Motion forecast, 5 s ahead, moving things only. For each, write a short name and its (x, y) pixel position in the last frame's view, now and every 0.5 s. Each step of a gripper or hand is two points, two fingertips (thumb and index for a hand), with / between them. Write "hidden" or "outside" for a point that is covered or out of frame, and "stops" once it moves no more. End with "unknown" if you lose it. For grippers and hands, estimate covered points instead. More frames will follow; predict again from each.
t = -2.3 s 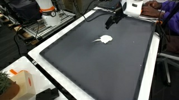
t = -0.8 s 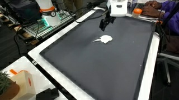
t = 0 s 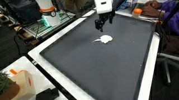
human hand on the left: (150, 6)/(145, 4) (150, 6)/(145, 4) (150, 6)/(145, 4) (150, 6)/(145, 4) (150, 6)/(145, 4) (150, 6)/(145, 4) (149, 5)/(144, 4) (148, 5)/(141, 4) (148, 5)/(141, 4) (150, 6)/(145, 4) (150, 6)/(145, 4)
gripper: (102, 31)/(110, 24) (99, 27)/(107, 19) (101, 27)/(108, 19) (100, 28)/(107, 21) (97, 27)/(103, 19) (96, 25)/(101, 17) (95, 25)/(100, 16) (94, 22)/(101, 14) (94, 12)/(103, 7) (94, 11)/(103, 6) (94, 6)/(104, 0)

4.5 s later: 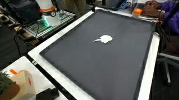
human hand on the left: (150, 6)/(145, 4) (150, 6)/(145, 4) (150, 6)/(145, 4) (150, 6)/(145, 4) (150, 6)/(144, 4) (148, 5)/(142, 4) (148, 5)/(141, 4) stops
gripper: (94, 12)/(103, 6) (94, 6)/outside (101, 13)/(108, 8) (107, 22)/(109, 17) (107, 34)/(108, 28) (109, 41)/(109, 35) (108, 41)/(109, 37) (109, 39)/(109, 39) (110, 36)/(111, 33) (112, 23)/(117, 16) (109, 15)/(117, 9)

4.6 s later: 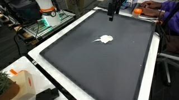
human hand on the left: (148, 6)/(141, 5) (148, 6)/(141, 5) (148, 6)/(141, 6) (148, 6)/(141, 5) (149, 5)/(142, 5) (150, 6)/(144, 5) (150, 6)/(145, 5) outside outside outside outside
gripper: (111, 21)/(117, 15) (110, 15)/(118, 9) (109, 15)/(116, 12) (118, 12)/(123, 9) (118, 20)/(123, 18) (119, 22)/(123, 19) (118, 28)/(123, 24) (115, 28)/(119, 25) (115, 31)/(119, 27) (114, 33)/(118, 29) (114, 33)/(118, 30)

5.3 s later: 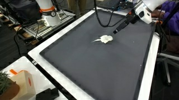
human hand on the left: outside outside (150, 6)/(144, 5) outside outside outside outside outside (146, 6)/(143, 2) stops
gripper: (114, 33)/(118, 30) (116, 31)/(120, 28) (123, 21)/(127, 16) (124, 18)/(128, 13) (120, 24)/(125, 18) (118, 32)/(126, 23) (116, 31)/(123, 22) (115, 32)/(123, 24) (111, 33)/(119, 25) (109, 31)/(117, 23) (110, 30)/(117, 21)

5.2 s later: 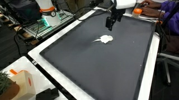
human hand on the left: (146, 6)/(141, 4) (147, 6)/(142, 4) (148, 5)/(143, 4) (148, 5)/(142, 4) (147, 6)/(141, 3) (149, 6)/(143, 4) (149, 6)/(144, 5) (149, 6)/(144, 5) (149, 6)/(144, 5) (149, 6)/(144, 5) (147, 6)/(142, 4)
gripper: (110, 30)/(118, 22) (104, 27)/(112, 19) (98, 26)/(105, 18) (100, 28)/(106, 19) (101, 27)/(107, 17) (102, 26)/(107, 16) (101, 27)/(107, 17) (101, 27)/(108, 19) (103, 25)/(110, 16) (104, 24)/(110, 15) (100, 26)/(106, 17)

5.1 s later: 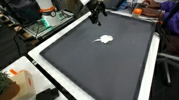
gripper: (101, 25)/(106, 16) (102, 24)/(106, 15) (101, 24)/(106, 15) (103, 25)/(106, 16) (104, 28)/(107, 18) (104, 28)/(107, 19) (101, 30)/(105, 21) (99, 32)/(103, 23) (96, 32)/(100, 24) (92, 32)/(97, 25) (92, 21)/(96, 13)

